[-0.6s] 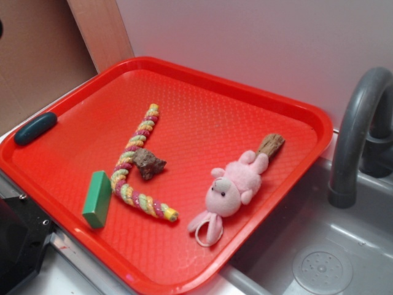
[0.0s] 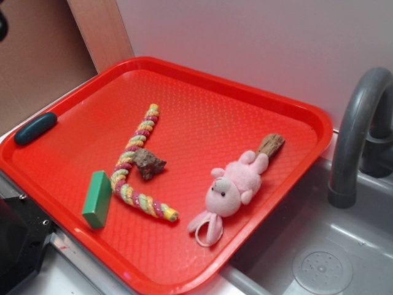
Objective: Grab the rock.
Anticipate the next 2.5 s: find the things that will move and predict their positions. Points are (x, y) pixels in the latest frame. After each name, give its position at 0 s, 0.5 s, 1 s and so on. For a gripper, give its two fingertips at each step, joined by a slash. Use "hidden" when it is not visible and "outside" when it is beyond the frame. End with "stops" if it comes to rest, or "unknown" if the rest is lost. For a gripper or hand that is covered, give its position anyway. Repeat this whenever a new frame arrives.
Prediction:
brown rock: (148, 163) (148, 163) (148, 163) (148, 163) (159, 161) (167, 162)
black robot gripper: outside (1, 42)/(42, 25) (83, 90)/(130, 64) (120, 149)/(161, 125) (143, 169)/(180, 149) (154, 177)/(185, 161)

